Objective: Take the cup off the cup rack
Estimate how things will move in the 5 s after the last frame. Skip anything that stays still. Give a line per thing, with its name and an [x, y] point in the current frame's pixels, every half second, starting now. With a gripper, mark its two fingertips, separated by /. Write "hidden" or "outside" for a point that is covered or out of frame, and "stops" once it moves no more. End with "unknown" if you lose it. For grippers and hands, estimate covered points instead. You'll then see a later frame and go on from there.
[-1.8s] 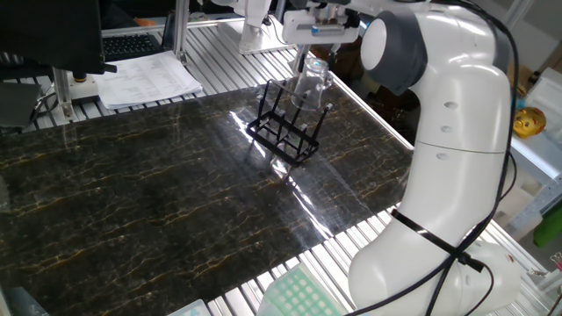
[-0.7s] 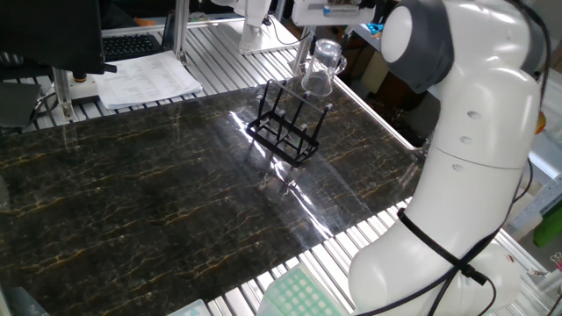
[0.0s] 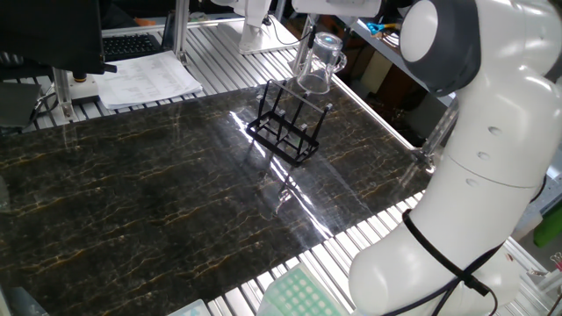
clear glass cup: [321, 63] [319, 64] [316, 66] [313, 68] [309, 70] [302, 74] [292, 79] [275, 90] [260, 100] [250, 109] [245, 121]
gripper: [339, 50]/[313, 48] [336, 51]/[310, 49] [332, 54]/[306, 52] [328, 56]/[301, 54] [328, 55]/[302, 55] [326, 54]/[301, 56] [309, 63]/[283, 64] [292, 74]/[264, 74] [276, 86]/[248, 87] [268, 95]/[241, 96] [261, 106]/[234, 106]

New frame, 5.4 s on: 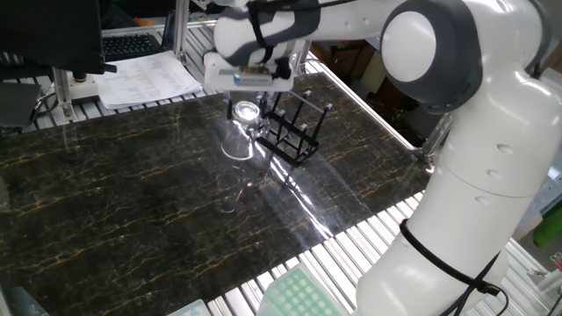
clear glass cup: [242, 131] [243, 143] [243, 149] [243, 153] stops
gripper: [259, 116]/[232, 116] [259, 129]/[232, 129] [260, 136]/[233, 136] [259, 140]/[233, 141] stops

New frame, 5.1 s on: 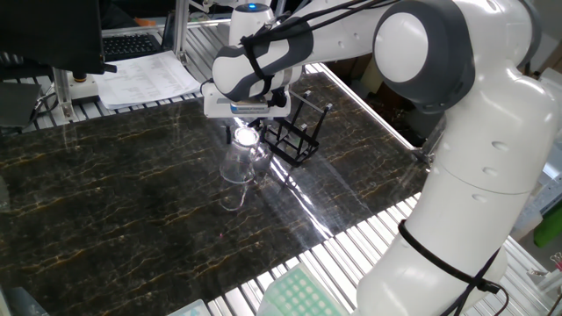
gripper: [259, 141]/[232, 142] [260, 141]/[230, 142] [259, 132]/[227, 133] [262, 116]/[228, 117] [271, 100]/[237, 101] [284, 85]/[249, 86] [296, 71]/[262, 74] [296, 71]/[262, 74] [296, 71]/[262, 74] [296, 71]/[262, 74] [273, 78]/[273, 78]

